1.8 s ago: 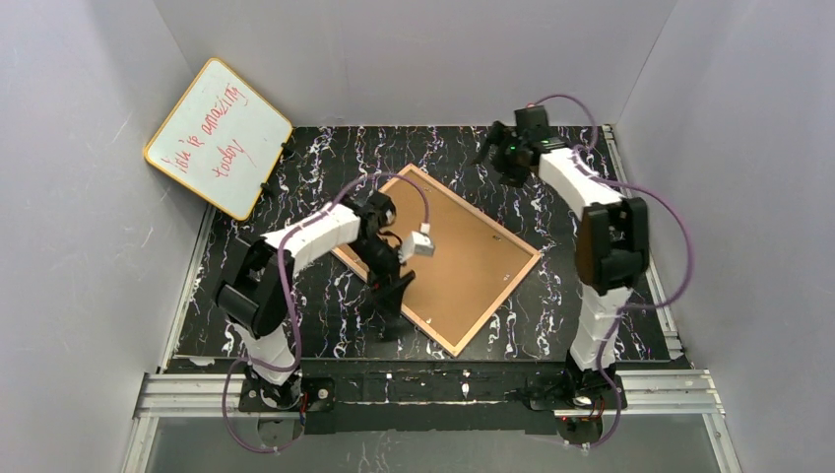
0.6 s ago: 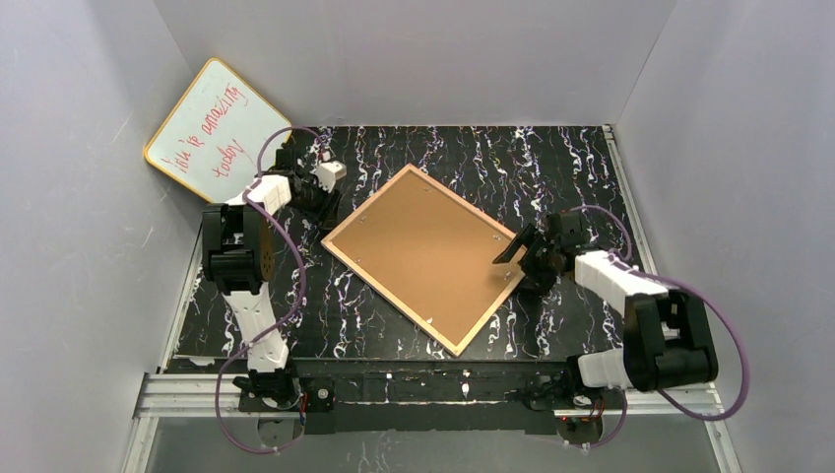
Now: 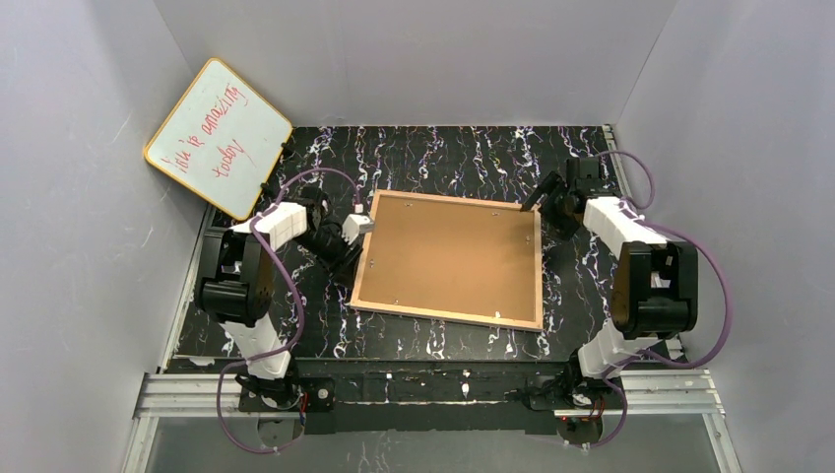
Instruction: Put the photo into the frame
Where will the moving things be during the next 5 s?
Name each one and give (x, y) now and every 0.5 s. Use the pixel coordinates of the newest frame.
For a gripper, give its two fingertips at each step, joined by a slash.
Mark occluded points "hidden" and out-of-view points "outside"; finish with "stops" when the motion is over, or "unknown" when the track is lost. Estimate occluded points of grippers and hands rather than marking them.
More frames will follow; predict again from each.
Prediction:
wooden picture frame: (451, 256) (451, 256) (454, 256) (454, 256) (454, 256) (454, 256) (454, 256) (452, 255) (447, 252) (441, 249) (431, 243)
robot's left gripper: (348, 280)/(354, 287) (350, 274)/(357, 277) (361, 276)/(362, 276) (361, 276)/(362, 276) (361, 276)/(362, 276) (361, 277)/(362, 277) (361, 276)/(361, 276) (358, 278)/(359, 278) (352, 291)/(353, 291) (370, 323)/(371, 324) (376, 300)/(380, 309)
robot's right gripper: (524, 208)/(549, 230) (437, 216)/(458, 227) (383, 254)/(402, 262) (369, 254)/(386, 262) (362, 255)/(377, 262) (358, 254)/(373, 261) (358, 248)/(377, 256) (488, 173)/(512, 196) (544, 222)/(563, 250) (495, 188)/(516, 211) (479, 166)/(505, 184)

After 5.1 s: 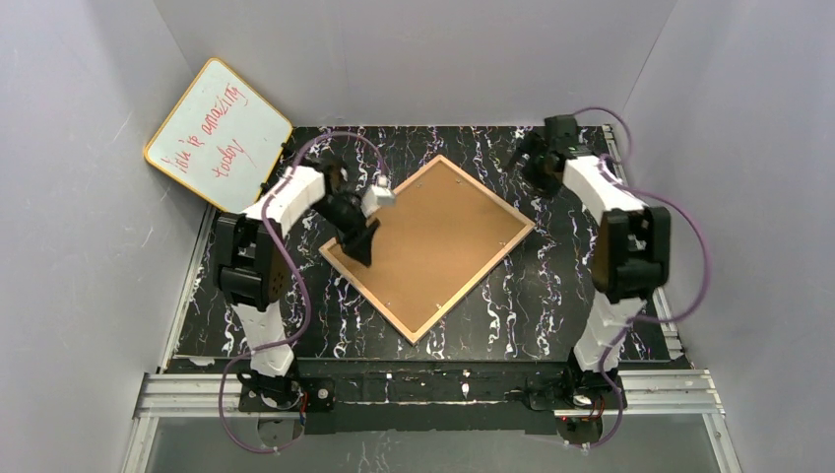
wooden picture frame: (428, 242) (433, 248) (438, 254) (445, 260) stops
robot's left gripper: (367, 257)/(371, 266) (329, 225)/(337, 229) (337, 245)/(343, 249) (358, 292)/(362, 296) (362, 292)/(366, 293) (365, 293)/(368, 293) stops
robot's right gripper: (503, 170)/(530, 191) (501, 253)/(524, 279) (490, 238)/(510, 263) (502, 199)/(526, 221) (429, 246)/(451, 258) (378, 285)/(400, 293) (366, 285)/(386, 293) stops

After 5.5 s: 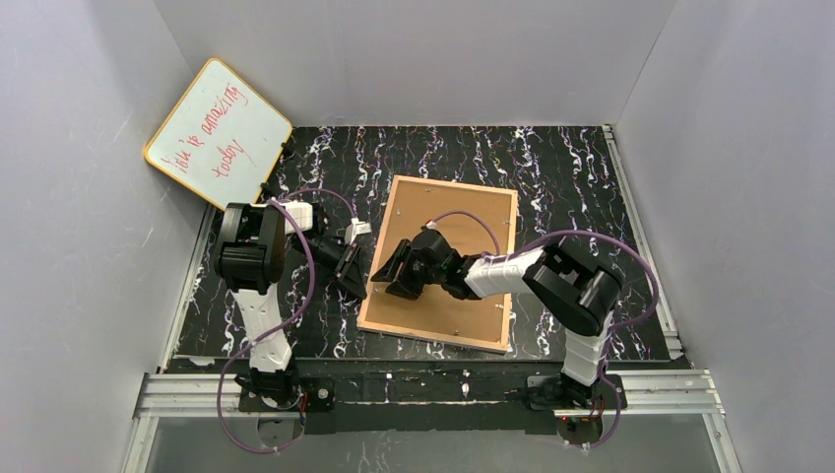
robot's right gripper: (374, 278)/(388, 289) (369, 278)/(382, 288) (367, 286)/(381, 296) (367, 283)/(379, 292) (368, 278)/(377, 286) (374, 264)/(388, 275) (378, 259)/(392, 269) (375, 271)/(390, 279) (376, 275)/(390, 284) (371, 276)/(383, 284) (369, 276)/(381, 284)

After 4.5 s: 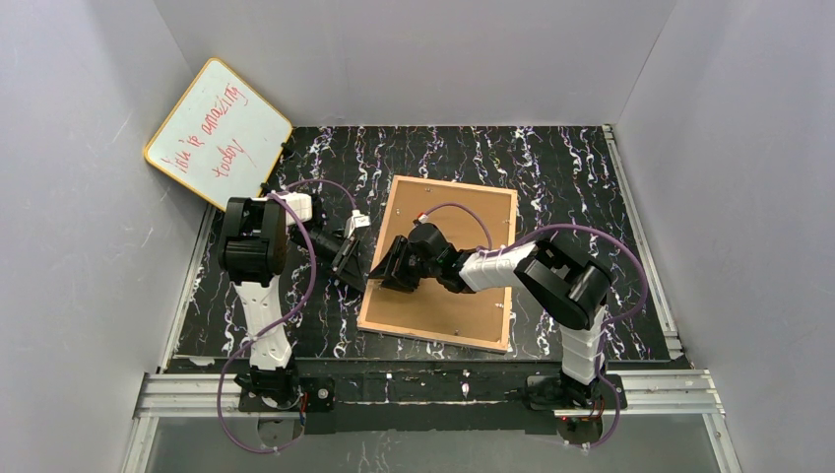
robot's left gripper: (364, 291)/(366, 290) (367, 290)/(368, 289) (368, 291)/(369, 290) (368, 290)/(369, 290) (373, 244)/(379, 242) (381, 239)/(382, 239) (381, 240)/(382, 239) (381, 240)/(382, 239) (382, 240)/(382, 240) (380, 243)/(381, 243) (361, 262)/(365, 263)
robot's right gripper: (371, 276)/(383, 284) (369, 276)/(381, 284) (367, 277)/(379, 284) (374, 267)/(386, 275) (410, 208)/(423, 218) (397, 201)/(409, 210) (389, 202)/(400, 209) (384, 206)/(396, 213) (383, 203)/(395, 211) (385, 204)/(400, 214) (491, 180)/(508, 203)

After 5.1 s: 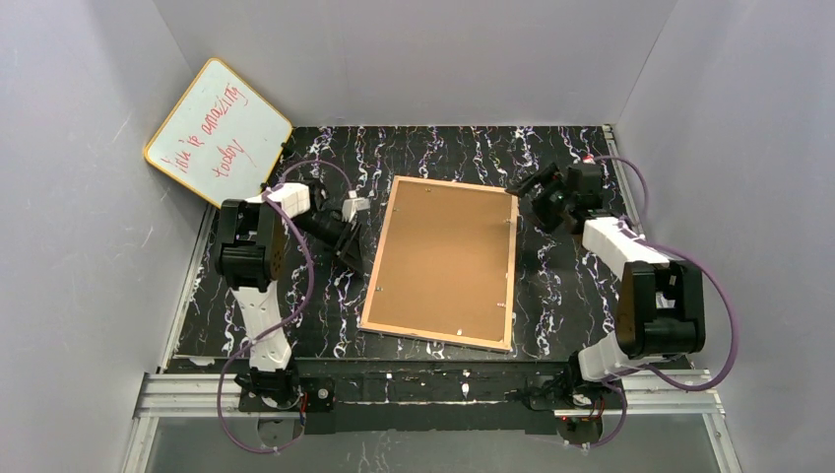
robot's left gripper: (361, 270)/(365, 271) (374, 296)/(378, 299) (405, 316)/(408, 320) (336, 207)/(343, 210) (338, 220)/(343, 221) (347, 258)/(351, 260) (345, 277)/(350, 279) (358, 290)/(360, 291) stops
robot's right gripper: (506, 190)/(523, 215) (490, 195)/(507, 218) (441, 171)/(464, 188) (504, 195)/(530, 218) (502, 264)/(528, 288) (512, 264)/(539, 287) (507, 213)/(532, 234) (403, 260)/(426, 273) (362, 265)/(381, 275) (357, 263)/(374, 273) (356, 262)/(373, 272)

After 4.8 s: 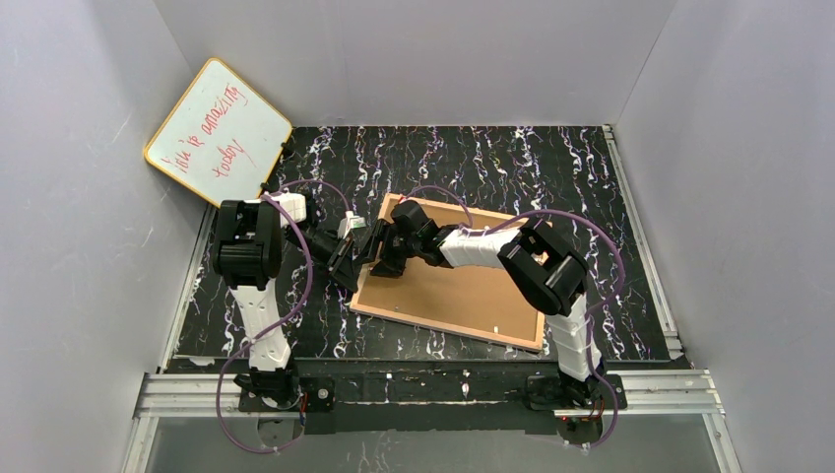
wooden picture frame: (457, 267) (457, 267) (457, 267) (457, 267) (457, 267) (456, 266) (452, 264) (437, 258) (432, 254) (431, 247) (432, 244)
robot's left gripper: (358, 292)/(359, 291) (350, 272)/(355, 273) (338, 267)/(346, 274) (329, 266)/(340, 277) (326, 259)/(340, 276) (326, 259)/(339, 282) (330, 276)/(334, 308) (336, 260)/(330, 297) (364, 255)/(353, 281) (366, 244)/(363, 250) (363, 238)/(362, 244)
robot's right gripper: (356, 262)/(373, 272) (370, 262)/(393, 263) (420, 322)/(440, 306) (427, 326)/(442, 311) (429, 331)/(442, 316) (432, 328)/(440, 318) (425, 322)/(430, 314) (394, 303)/(399, 297) (386, 289)/(391, 285) (387, 274)/(398, 267) (401, 294)/(425, 259)

